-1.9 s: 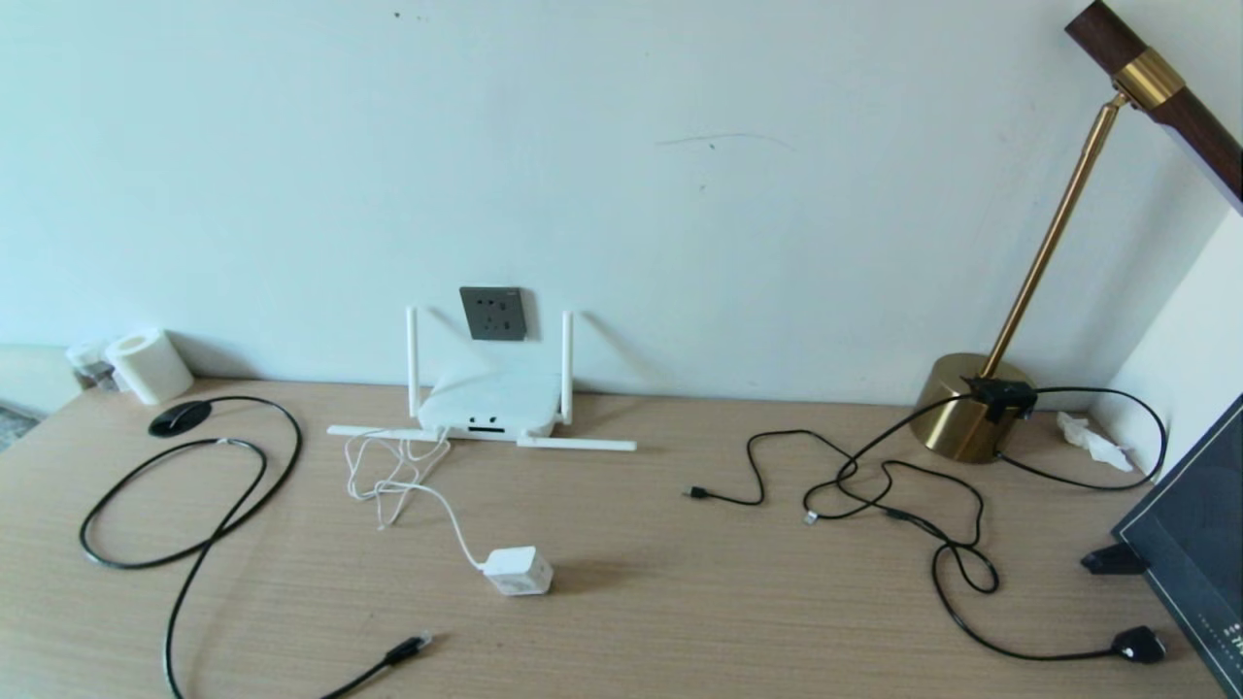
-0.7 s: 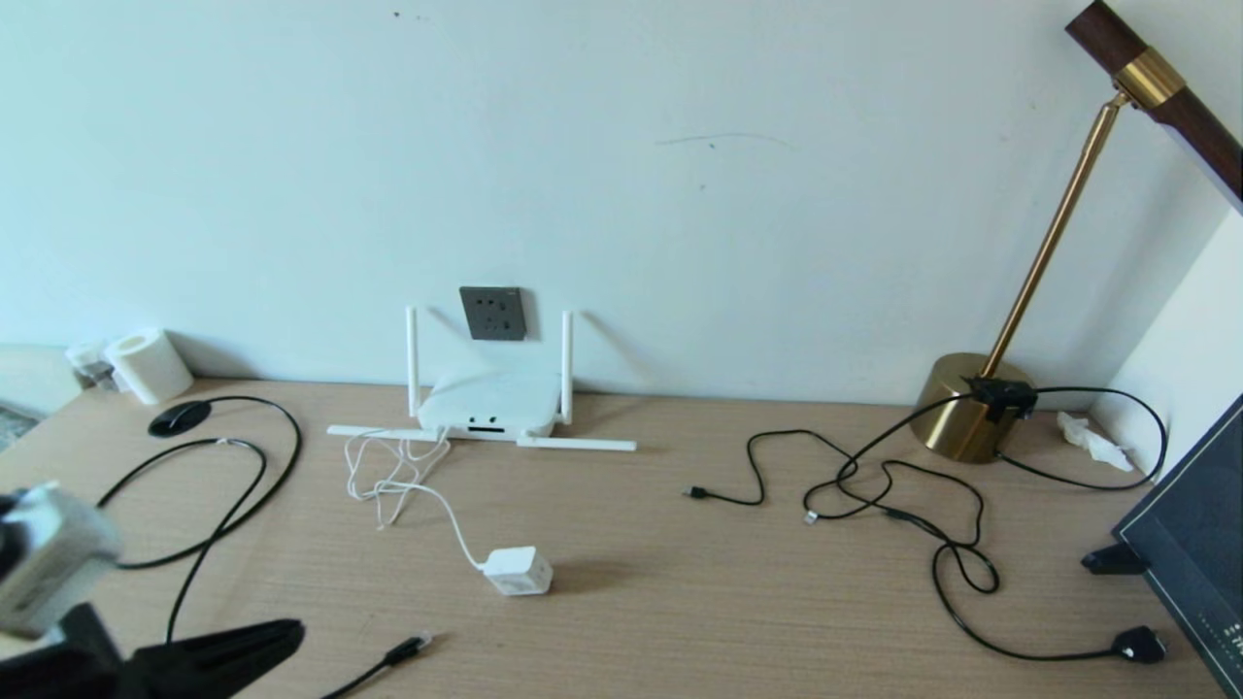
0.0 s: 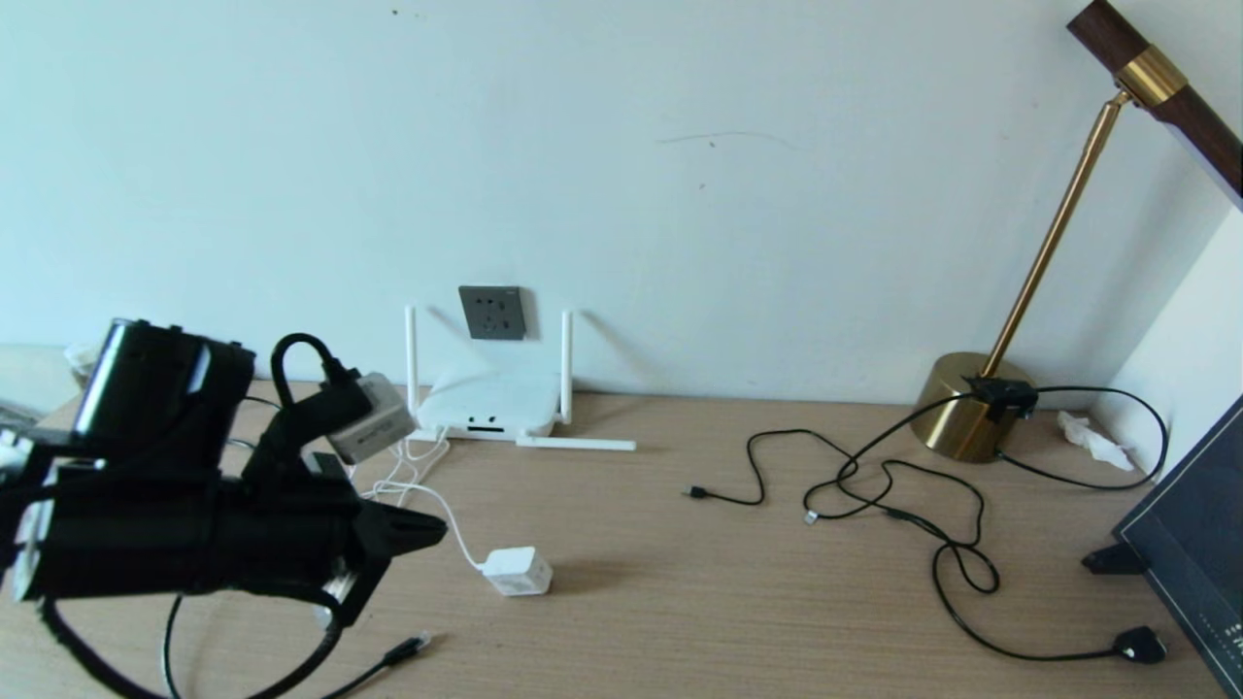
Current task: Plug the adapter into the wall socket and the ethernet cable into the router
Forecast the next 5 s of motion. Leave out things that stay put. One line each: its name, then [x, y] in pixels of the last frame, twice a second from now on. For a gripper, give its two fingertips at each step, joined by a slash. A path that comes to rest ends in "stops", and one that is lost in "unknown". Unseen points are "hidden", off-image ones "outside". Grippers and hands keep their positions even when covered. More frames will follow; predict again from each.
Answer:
robot's left gripper: [426, 521]/[428, 523] [421, 524]/[430, 550] [430, 512]/[449, 590] [470, 512]/[475, 611] [474, 514]/[454, 620] [502, 493]/[486, 587] [526, 510]/[506, 602] [529, 521]/[506, 613] [530, 526]/[506, 619] [531, 546]/[515, 605] [526, 569]/[518, 597]

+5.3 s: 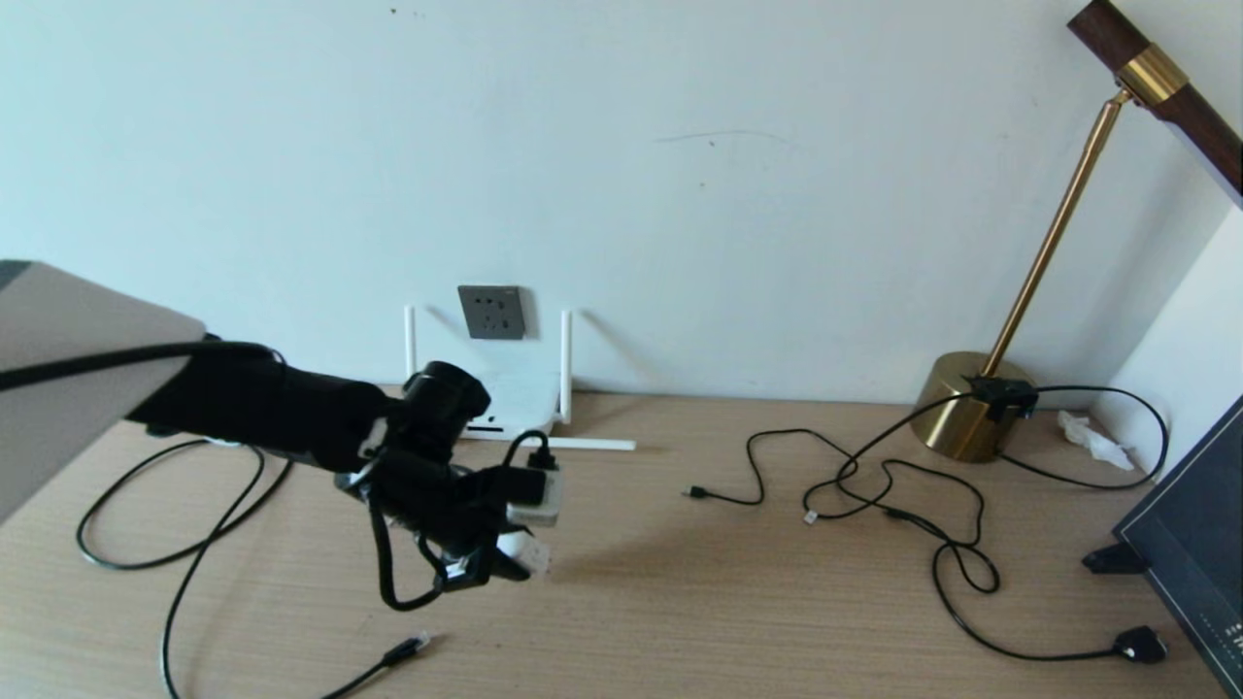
white power adapter: [517, 553] [411, 460] [407, 433] [420, 401] [444, 372] [457, 366] [460, 350] [463, 348] [463, 347] [462, 339] [462, 328]
robot's left gripper: [521, 542]/[517, 570] [407, 450]/[422, 465] [367, 446]/[388, 443] [400, 396]/[424, 399] [436, 360]/[459, 365] [456, 363]/[478, 368] [454, 347]/[476, 350] [458, 343]/[480, 346] [457, 345]/[479, 348] [454, 334]/[475, 335] [454, 320]/[476, 320]

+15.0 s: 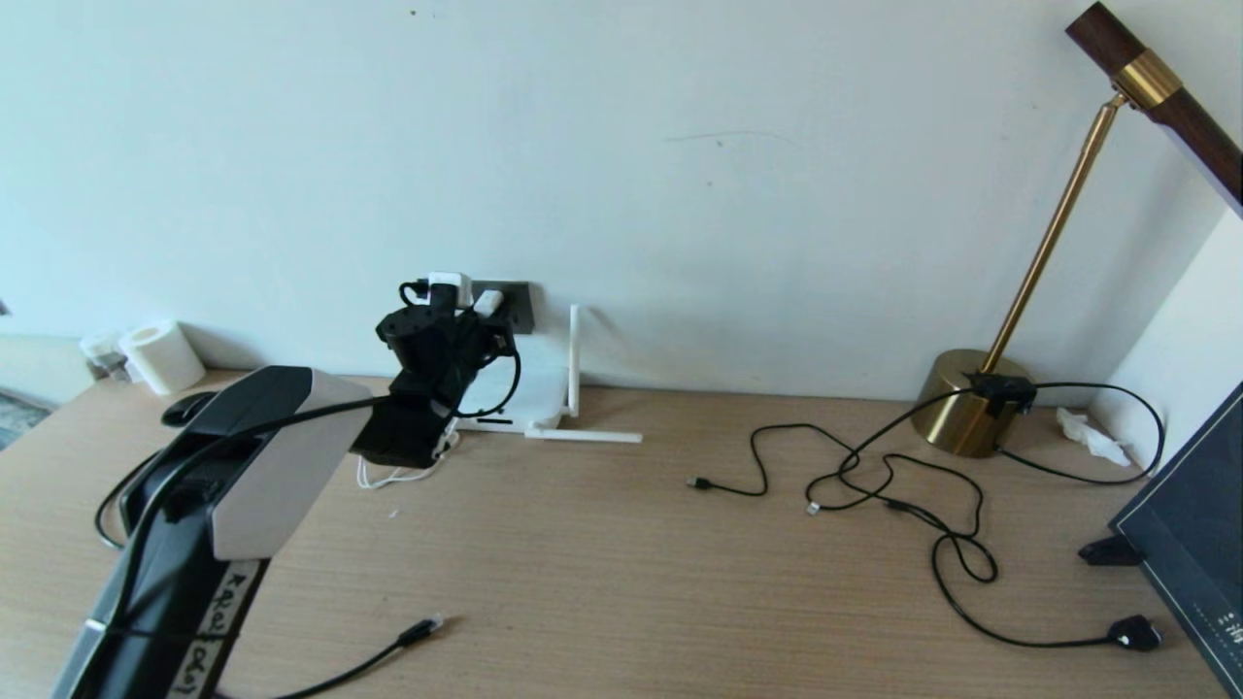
robot's left gripper: [484, 300]/[503, 301] [481, 299]/[501, 300] [475, 295]/[508, 297] [461, 296]/[515, 299] [452, 309]/[516, 312] [429, 340]/[503, 348] [385, 385]/[437, 404] [360, 558]/[363, 562] outside outside outside

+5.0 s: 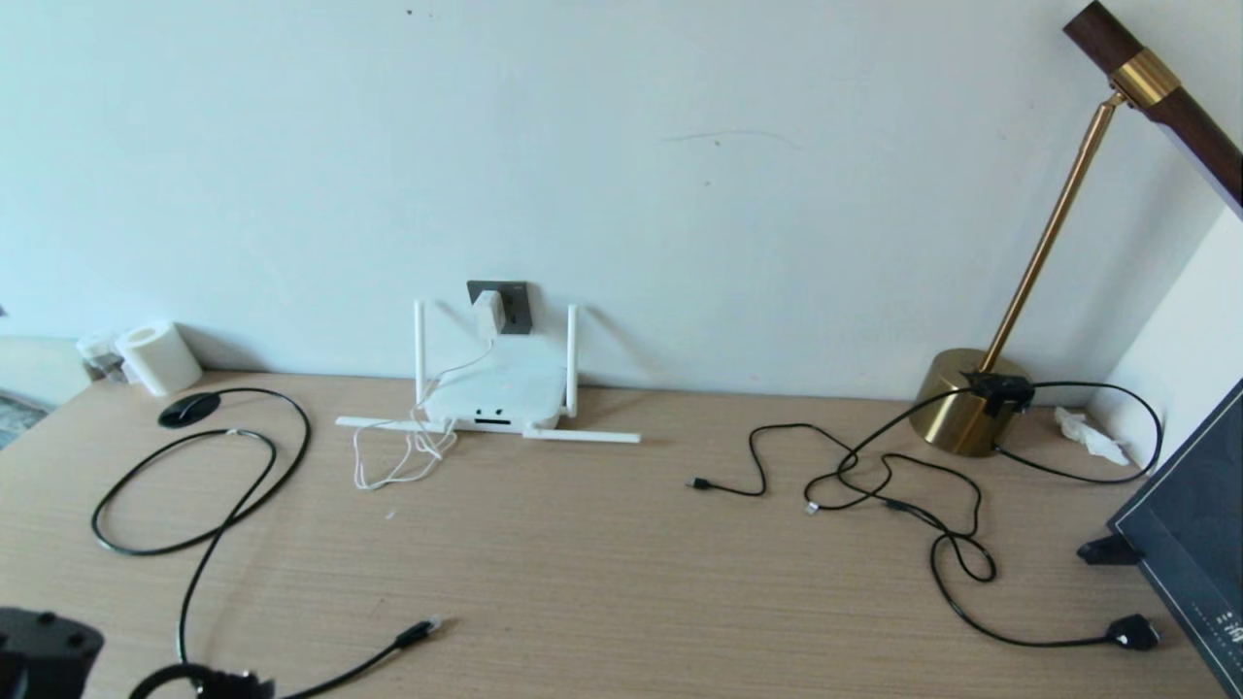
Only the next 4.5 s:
robot's left gripper: outside outside [336, 638]/outside [369, 549]/[380, 646] [371, 577]/[377, 679] [382, 583]/[388, 683] [386, 587]/[392, 685] [387, 594]/[392, 693] [382, 612]/outside [383, 637]/[385, 694]

